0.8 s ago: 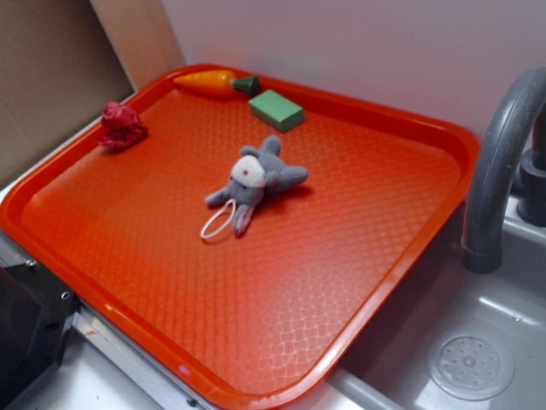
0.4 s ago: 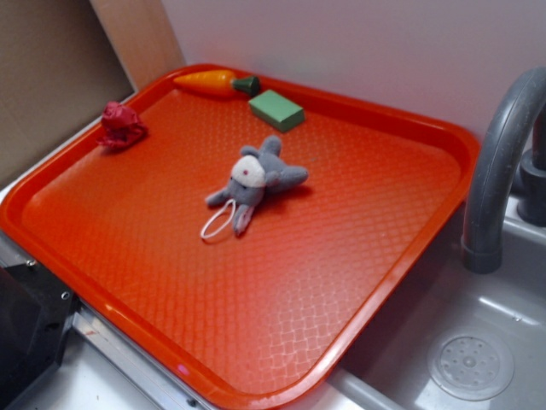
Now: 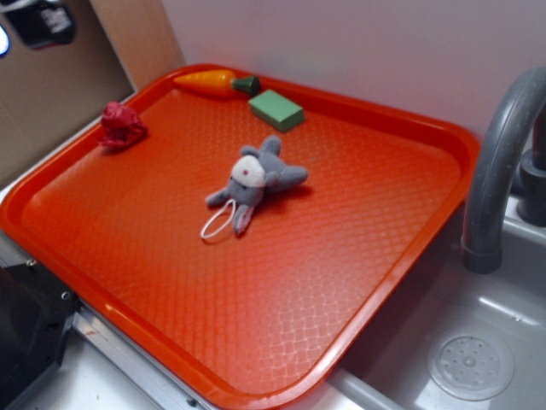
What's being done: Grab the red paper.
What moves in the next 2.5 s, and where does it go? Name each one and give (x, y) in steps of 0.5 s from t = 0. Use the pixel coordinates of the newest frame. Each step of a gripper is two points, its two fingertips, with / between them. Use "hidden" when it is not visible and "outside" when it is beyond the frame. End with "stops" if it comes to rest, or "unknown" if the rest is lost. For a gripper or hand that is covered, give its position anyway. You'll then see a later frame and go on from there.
crumpled red paper: (122, 126) (122, 126) (122, 126) (126, 130) (129, 134) (132, 135)
black robot gripper: (3, 54)/(31, 44) (55, 92)/(97, 76) (89, 116)/(131, 102) (98, 127)/(142, 115) (107, 138)/(152, 127) (115, 141)/(156, 132)

